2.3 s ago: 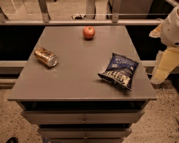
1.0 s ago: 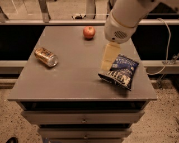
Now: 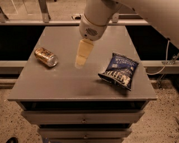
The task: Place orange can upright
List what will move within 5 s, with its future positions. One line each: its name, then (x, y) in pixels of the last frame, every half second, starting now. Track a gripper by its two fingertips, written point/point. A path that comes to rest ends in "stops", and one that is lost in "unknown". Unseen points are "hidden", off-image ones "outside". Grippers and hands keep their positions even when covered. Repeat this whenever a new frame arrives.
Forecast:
orange can: (46, 57) (46, 57) (46, 57) (46, 57) (46, 57) (46, 57) (46, 57) (47, 56) (49, 53) (49, 43) (49, 38)
robot gripper: (78, 67)/(87, 31) (62, 61)/(78, 30) (48, 57)/(68, 32) (36, 55)/(60, 35) (28, 58)/(55, 39) (22, 61)/(52, 43) (28, 63)/(53, 46) (35, 64)/(54, 48) (41, 59)/(53, 47) (40, 49)/(51, 38) (38, 42)/(49, 31)

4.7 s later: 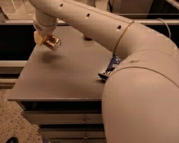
orange can: (49, 40) (49, 37) (47, 36) (45, 35) (40, 34) (35, 32) (29, 30) (30, 36) (31, 40) (35, 43) (38, 45)
robot gripper: (39, 46)/(51, 35) (38, 41)/(49, 30) (35, 38)/(46, 27) (32, 36)/(43, 26) (27, 33)/(39, 24) (22, 31)/(34, 21) (16, 28)/(29, 18) (17, 33)/(31, 25) (20, 37)/(34, 30) (23, 40)/(37, 33) (26, 42)/(41, 34)

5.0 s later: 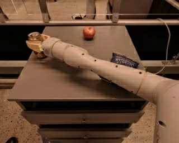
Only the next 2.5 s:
robot gripper: (26, 42)/(41, 34) (25, 44)/(42, 34) (22, 50)/(46, 35) (32, 54)/(60, 34) (51, 51)/(77, 28) (67, 47)/(91, 23)

